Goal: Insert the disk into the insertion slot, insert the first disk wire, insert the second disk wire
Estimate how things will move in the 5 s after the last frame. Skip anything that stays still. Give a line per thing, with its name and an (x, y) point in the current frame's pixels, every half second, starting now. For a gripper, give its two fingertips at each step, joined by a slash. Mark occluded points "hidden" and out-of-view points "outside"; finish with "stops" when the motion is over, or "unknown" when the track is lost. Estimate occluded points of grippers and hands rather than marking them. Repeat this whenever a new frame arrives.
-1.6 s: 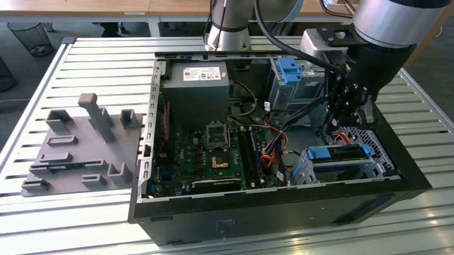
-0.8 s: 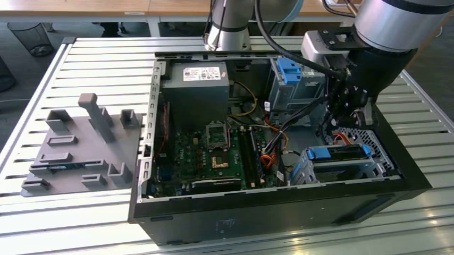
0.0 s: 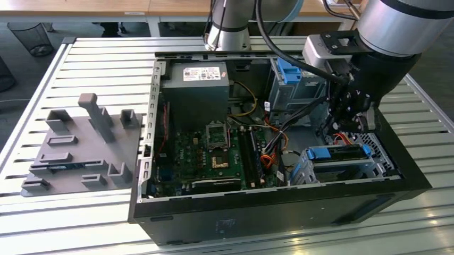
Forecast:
gripper: (330, 129)/(331, 132) (330, 130)/(331, 132) (331, 133)/(332, 135) (332, 135)/(333, 137) (332, 135)/(333, 137) (332, 136)/(333, 138) (334, 138)/(335, 141) (334, 139)/(336, 141) stops

